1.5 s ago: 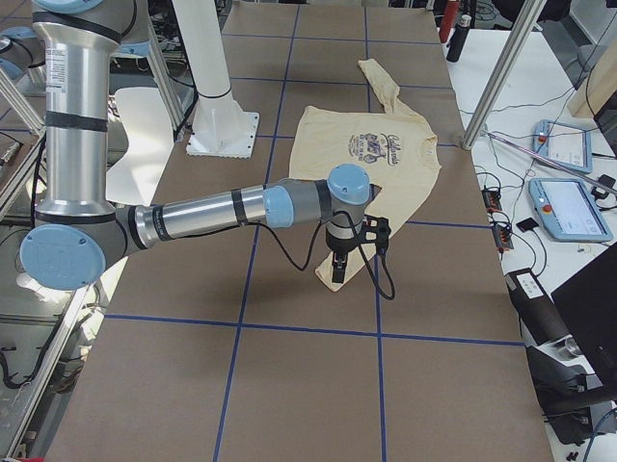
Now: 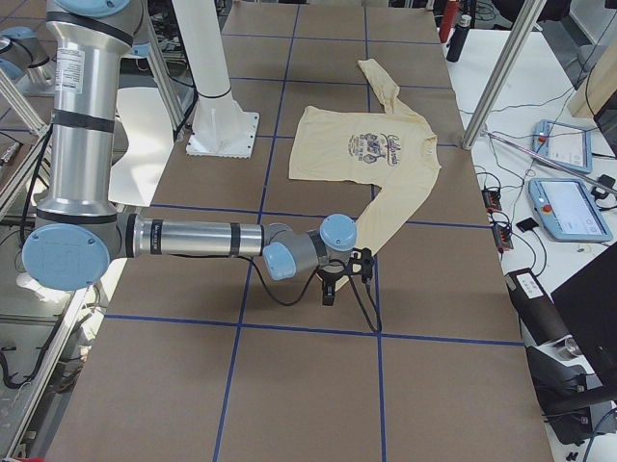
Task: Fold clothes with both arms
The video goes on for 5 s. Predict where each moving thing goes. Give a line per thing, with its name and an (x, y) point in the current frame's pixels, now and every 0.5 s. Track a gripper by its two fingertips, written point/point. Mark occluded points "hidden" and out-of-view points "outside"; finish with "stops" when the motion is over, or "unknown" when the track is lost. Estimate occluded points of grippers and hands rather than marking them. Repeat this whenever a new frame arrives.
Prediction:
cream long-sleeve printed shirt: (372, 162) (372, 162) (372, 162) (372, 162) (372, 162) (372, 161) (372, 161) (372, 161) (372, 154) (371, 147) (371, 142)
robot's right gripper: (326, 269)/(325, 298) (331, 274)/(328, 299) (336, 274)/(333, 296) (339, 274)/(336, 295) (337, 276)/(333, 297) (335, 282)/(333, 292) (337, 274)/(337, 275) (357, 210)/(357, 210) (374, 135)/(374, 136) (368, 92)/(368, 92) (371, 84)/(371, 85)

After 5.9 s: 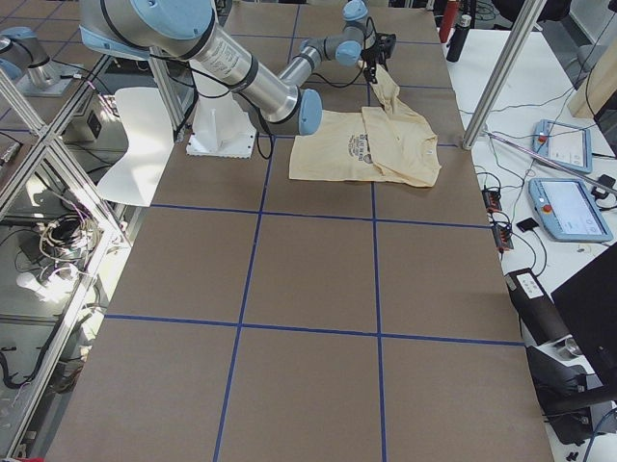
robot's left gripper: (356, 8)/(353, 13) (368, 33)/(366, 39) (374, 44)/(373, 49) (373, 54)/(372, 59) (369, 59)/(368, 63) (369, 59)/(368, 63) (374, 55)/(373, 58) stops
robot's right gripper: (381, 66)/(375, 83) (374, 93)/(365, 112) (368, 124)/(357, 144) (366, 135)/(355, 155) stops

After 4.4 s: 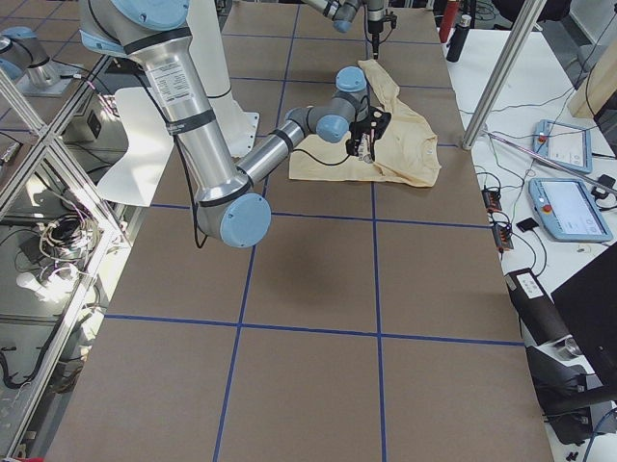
robot's left gripper: (375, 56)/(375, 60) (375, 56)/(374, 60) (374, 57)/(373, 61) (373, 58)/(372, 62) (371, 61)/(371, 64) (369, 63)/(369, 63) (373, 66)/(373, 66) (372, 97)/(372, 97) (373, 124)/(373, 124) (374, 142)/(375, 142) (375, 143)/(379, 144)
robot's right gripper: (367, 136)/(356, 155) (367, 136)/(356, 156) (367, 136)/(356, 156) (367, 136)/(356, 156) (367, 136)/(356, 155) (367, 136)/(356, 156) (367, 146)/(356, 166) (366, 168)/(357, 188) (364, 179)/(355, 199) stops

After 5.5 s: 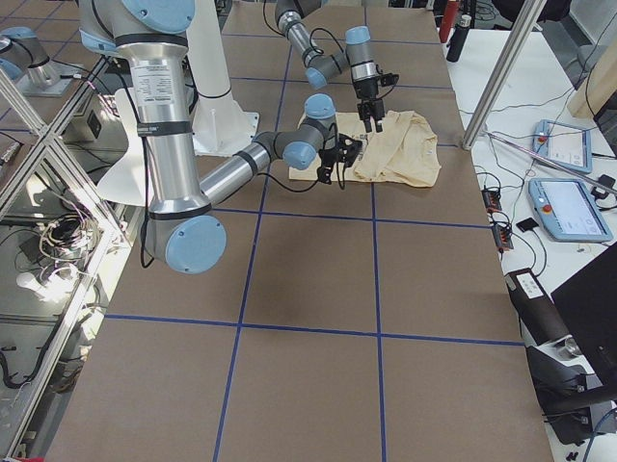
robot's left gripper: (369, 132)/(378, 132) (357, 99)/(361, 98) (350, 66)/(349, 68) (348, 61)/(347, 63) (348, 59)/(347, 61) (348, 58)/(347, 60) (348, 57)/(346, 60) (347, 57)/(346, 60) (347, 58)/(346, 60) (340, 63)/(342, 64) (314, 84)/(318, 87)
robot's right gripper: (339, 162)/(327, 182) (316, 158)/(303, 176) (302, 160)/(289, 177) (297, 160)/(282, 176) (299, 164)/(283, 179) (301, 166)/(285, 179) (300, 168)/(285, 180) (299, 171)/(286, 181) (294, 175)/(293, 176) (291, 168)/(290, 168) (290, 164)/(290, 164)

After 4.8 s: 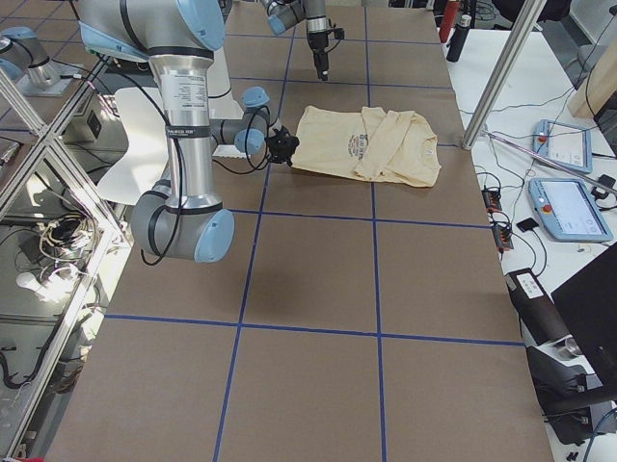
cream long-sleeve printed shirt: (366, 145) (366, 145) (366, 145) (366, 145) (366, 145) (366, 145) (366, 145) (366, 145) (365, 145) (359, 143) (344, 140)
robot's left gripper: (324, 77)/(328, 79) (309, 88)/(313, 92) (305, 100)/(310, 105) (310, 103)/(315, 109) (311, 105)/(316, 110) (310, 105)/(315, 110) (308, 106)/(313, 111) (306, 108)/(310, 112) (307, 109)/(307, 109) (292, 98)/(292, 98) (273, 90)/(273, 90)
robot's right gripper: (290, 165)/(290, 166) (291, 164)/(291, 164) (291, 164)/(291, 165) (292, 165)/(291, 165) (292, 165)/(292, 165) (292, 165)/(292, 165) (292, 165)/(292, 165) (292, 165)/(292, 165) (293, 164)/(293, 165) (294, 166)/(293, 166) (272, 158)/(272, 159)

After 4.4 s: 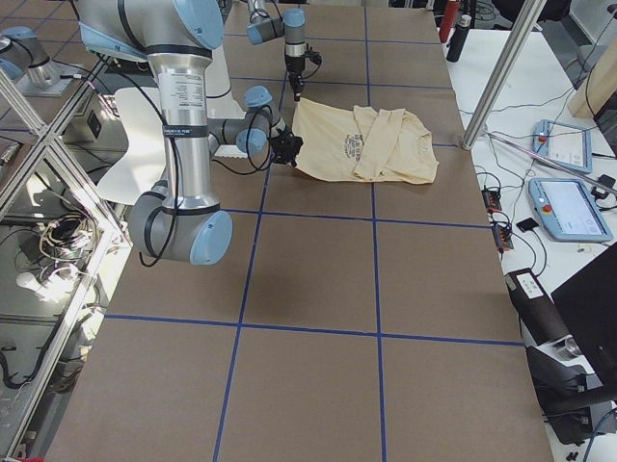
cream long-sleeve printed shirt: (362, 143) (348, 141) (334, 138) (325, 136) (333, 138) (341, 141) (348, 140) (353, 140) (356, 142) stops
robot's left gripper: (298, 102)/(298, 103) (276, 91)/(276, 91) (271, 88)/(271, 88) (271, 87)/(271, 87) (280, 84)/(280, 84) (320, 85)/(320, 85) (351, 83)/(351, 83) (360, 95)/(360, 95) (366, 103)/(366, 103) (368, 104)/(368, 104) (371, 102)/(372, 102)
robot's right gripper: (295, 165)/(294, 166) (280, 162)/(279, 162) (256, 150)/(256, 150) (247, 145)/(247, 145) (275, 151)/(275, 151) (325, 148)/(325, 148) (360, 154)/(360, 154) (375, 160)/(375, 161) (384, 168)/(384, 168) (390, 171)/(390, 171) (394, 171)/(393, 172)

